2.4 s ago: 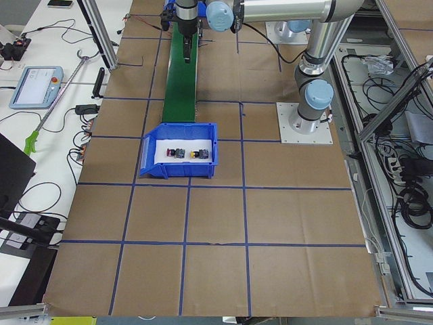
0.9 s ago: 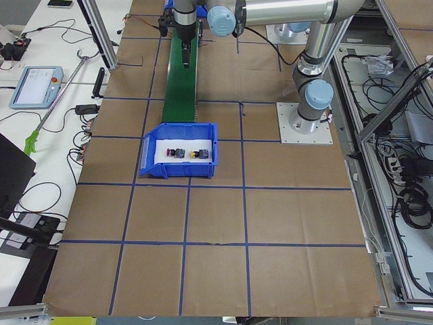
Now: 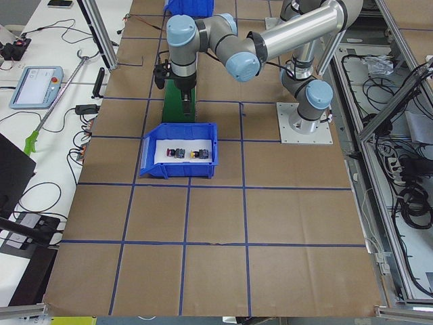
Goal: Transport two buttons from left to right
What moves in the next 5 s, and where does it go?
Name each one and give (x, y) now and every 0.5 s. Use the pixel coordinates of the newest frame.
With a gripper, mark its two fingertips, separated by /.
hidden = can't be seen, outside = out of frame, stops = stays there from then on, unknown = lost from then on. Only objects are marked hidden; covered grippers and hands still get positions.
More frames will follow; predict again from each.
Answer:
yellow-capped push button: (200, 154) (200, 154) (200, 154) (200, 154) (200, 154) (200, 154) (199, 155) (199, 155) (194, 153) (187, 150) (182, 135)
robot's left gripper: (188, 115)/(187, 97) (188, 130)/(188, 111) (187, 142)/(189, 123) (191, 151)/(192, 134) (199, 155)/(200, 138) (202, 159)/(202, 143) (202, 161)/(202, 144) (201, 159)/(201, 150) (199, 158)/(199, 151) (190, 155)/(190, 147) (182, 140)/(183, 132)

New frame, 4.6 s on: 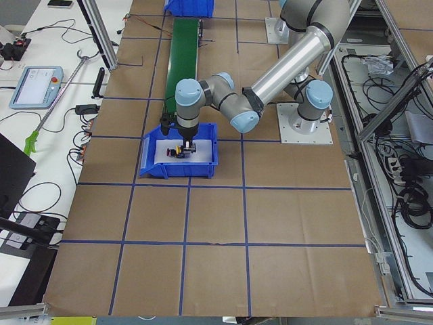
yellow-capped push button: (185, 150) (181, 131) (178, 113) (174, 96) (176, 99) (178, 103) (178, 100) (179, 97) (179, 94) (179, 92) hidden
robot's left gripper: (188, 153)/(188, 145) (181, 136)/(182, 128) (175, 113)/(177, 106) (176, 100)/(177, 93) (180, 104)/(181, 98) (180, 107)/(181, 101) (173, 102)/(177, 89) (169, 88)/(172, 74) (166, 103)/(169, 88) (168, 130)/(171, 112) (170, 144)/(172, 126)

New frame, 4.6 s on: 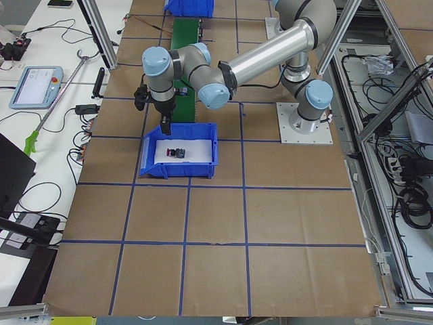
yellow-capped push button: (179, 91) hidden hidden (180, 82) (180, 80) (180, 77) (181, 76) hidden hidden hidden hidden
red-capped push button: (176, 153) (176, 153) (176, 153) (176, 153) (176, 153) (176, 153) (176, 150) (175, 142) (175, 133) (173, 122) (174, 106)
robot's left gripper: (169, 134)/(171, 116) (170, 144)/(172, 126) (168, 147)/(170, 129) (168, 152)/(170, 135) (173, 158)/(175, 141) (176, 161)/(177, 144) (176, 160)/(176, 147) (173, 156)/(174, 149) (173, 141)/(174, 133) (174, 128)/(174, 120) (173, 105)/(172, 98)

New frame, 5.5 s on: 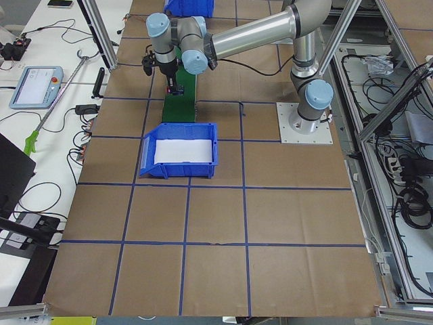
red-capped push button: (175, 89) (177, 96) (178, 103) (179, 106) (179, 104) (179, 102) (180, 99) (180, 95) (180, 92) (181, 89) (181, 86)
robot's left gripper: (176, 94)/(175, 88) (177, 103)/(176, 97) (179, 110)/(179, 105) (180, 111)/(179, 105) (178, 111)/(177, 100) (175, 101)/(173, 87) (182, 73)/(181, 58) (194, 62)/(194, 48) (203, 65)/(203, 51) stops
robot's right gripper: outside outside outside (191, 9)/(193, 0) (185, 16)/(188, 7) (184, 19)/(187, 11) (182, 24)/(186, 17) (181, 27)/(184, 20) (182, 30)/(185, 23) (182, 35)/(185, 28) (183, 38)/(186, 31)

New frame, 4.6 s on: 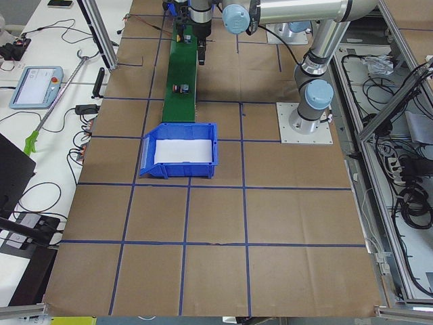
yellow-capped push button: (184, 39) (184, 35) (184, 31) (184, 29) hidden hidden hidden hidden hidden hidden hidden
red-capped push button: (181, 89) (181, 85) (181, 82) (181, 79) (182, 76) (182, 73) (182, 70) (182, 67) (183, 64) (183, 61) (183, 59)
robot's right gripper: (182, 36)/(185, 29) (183, 38)/(186, 31) (186, 37)/(187, 31) (186, 28)/(187, 23) (187, 2)/outside outside outside outside (205, 1)/outside (204, 3)/outside (202, 1)/outside

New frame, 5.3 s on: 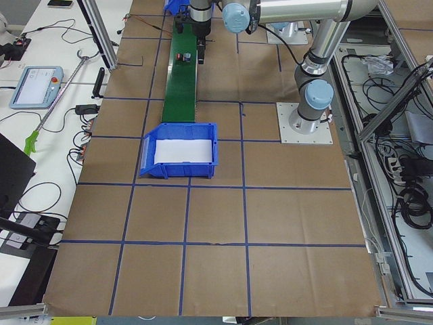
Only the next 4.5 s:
red-capped push button: (183, 57) (184, 54) (184, 52) (184, 49) (184, 47) (184, 44) (184, 42) (185, 40) (185, 37) (185, 35)
robot's right gripper: outside outside outside outside outside (189, 2)/outside (186, 8)/outside (185, 18)/(188, 11) (184, 27)/(187, 20) (182, 31)/(184, 24)

